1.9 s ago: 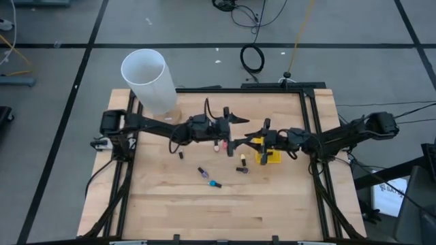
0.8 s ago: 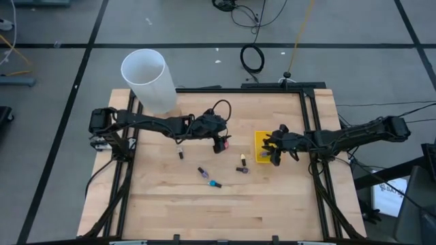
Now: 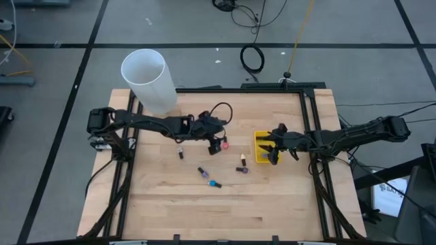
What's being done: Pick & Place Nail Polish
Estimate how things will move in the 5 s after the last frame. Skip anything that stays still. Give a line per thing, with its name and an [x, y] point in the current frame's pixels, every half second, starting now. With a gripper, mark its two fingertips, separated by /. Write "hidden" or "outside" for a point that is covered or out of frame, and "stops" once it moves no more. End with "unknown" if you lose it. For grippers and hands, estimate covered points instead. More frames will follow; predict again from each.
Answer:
robot's left gripper: [221, 127]/[225, 138] [175, 147]/[184, 153] [172, 156]/[183, 158] [173, 154]/[184, 156] [174, 152]/[184, 157] [169, 150]/[179, 155] [170, 152]/[180, 157] [171, 155]/[179, 158] [174, 155]/[176, 157] [174, 155]/[176, 156] [173, 157]/[174, 159]

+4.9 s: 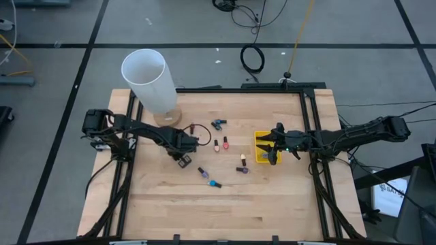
pale pink nail polish bottle: hidden hidden hidden hidden hidden hidden [231, 141] [232, 139] [233, 137] [239, 138] [246, 141]
robot's left gripper: [174, 156]/[175, 158] [171, 158]/[172, 159] [179, 160]/[180, 162] [199, 157]/[199, 159] [218, 149]/[218, 151] [231, 147]/[231, 149] [234, 143]/[234, 145] [234, 141]/[234, 143] [236, 137]/[236, 139] [243, 139]/[243, 141] [250, 145]/[250, 146]
robot's right gripper: [256, 145]/[258, 139] [256, 145]/[258, 139] [256, 145]/[258, 139] [256, 145]/[258, 139] [256, 145]/[258, 139] [256, 145]/[258, 139] [256, 144]/[258, 139] [256, 144]/[258, 139] [255, 140]/[258, 134] [250, 139]/[252, 130] [244, 144]/[245, 132]

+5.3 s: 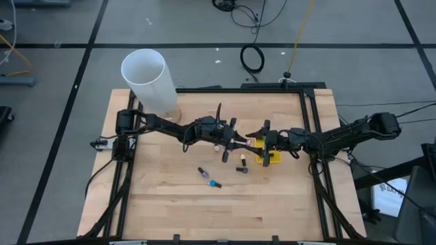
pale pink nail polish bottle: [247, 142] [247, 142] [250, 142] [254, 142] [259, 142] stops
robot's left gripper: [250, 145]/[250, 147] [250, 145]/[250, 147] [250, 140]/[250, 145] [251, 135]/[250, 149] [239, 127]/[242, 141] [222, 126]/[227, 139] [220, 126]/[226, 138] [190, 123]/[201, 132] [183, 129]/[195, 134] [186, 129]/[194, 132] [190, 132]/[192, 133]
robot's right gripper: [244, 146]/[245, 136] [244, 144]/[244, 139] [244, 143]/[244, 139] [247, 141]/[247, 137] [255, 143]/[256, 139] [262, 146]/[264, 142] [261, 148]/[264, 141] [254, 142]/[257, 134] stops

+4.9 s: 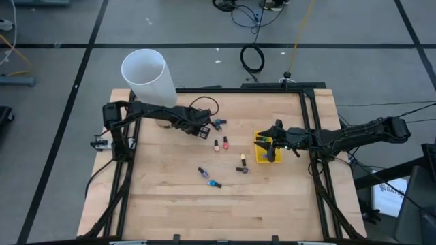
dark red nail polish bottle: hidden hidden hidden [231, 138] [233, 140] [234, 141] [234, 141] [237, 142] [241, 142] stops
robot's left gripper: [189, 132]/[192, 133] [197, 135]/[198, 136] [216, 138]/[217, 139] [232, 141]/[232, 143] [235, 144]/[235, 146] [236, 141]/[236, 143] [236, 142]/[236, 144] [238, 143]/[238, 145] [243, 144]/[243, 146] [242, 144]/[242, 146] [242, 141]/[242, 146]
robot's right gripper: [254, 142]/[256, 134] [254, 142]/[256, 134] [254, 142]/[256, 134] [254, 141]/[256, 134] [251, 139]/[252, 132] [245, 145]/[246, 133] [240, 147]/[240, 134] [239, 147]/[239, 134] [239, 147]/[239, 135] [239, 145]/[239, 140] [239, 145]/[239, 140]

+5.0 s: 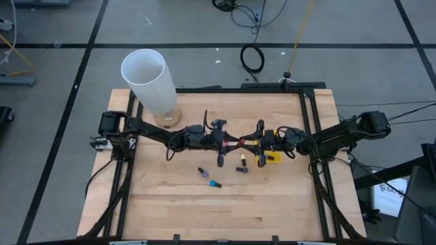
dark red nail polish bottle: [241, 142] [251, 143] [260, 145] [266, 145] [266, 148] stops
robot's left gripper: [242, 141]/[242, 146] [239, 133]/[241, 148] [233, 131]/[236, 145] [231, 130]/[235, 143] [231, 130]/[235, 143] [230, 131]/[235, 144] [212, 134]/[220, 142] [208, 152]/[209, 164] [209, 149]/[205, 162] [198, 165]/[198, 178] [198, 168]/[199, 182]
robot's right gripper: [239, 145]/[239, 140] [242, 142]/[242, 138] [257, 146]/[257, 143] [264, 149]/[266, 145] [264, 151]/[266, 146] [256, 149]/[258, 143] [251, 144]/[253, 138] stops

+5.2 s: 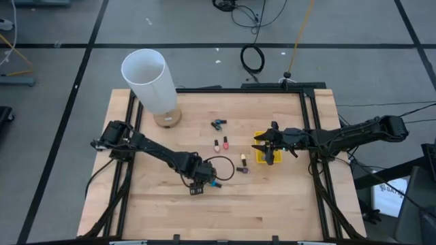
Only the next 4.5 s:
purple nail polish bottle: hidden hidden hidden hidden [219, 159] [229, 144] [232, 138] stops
robot's left gripper: [198, 171]/[199, 184] [198, 171]/[199, 182] [198, 173]/[199, 177] [198, 172]/[198, 173] [211, 162]/[211, 164] [231, 145]/[231, 146] [234, 139]/[234, 140] stops
robot's right gripper: [251, 145]/[253, 139] [251, 145]/[253, 139] [251, 145]/[253, 139] [252, 146]/[253, 139] [252, 146]/[253, 139] [252, 146]/[254, 139] [242, 140]/[244, 133] [236, 141]/[239, 127] [229, 143]/[231, 129] [229, 141]/[230, 132]

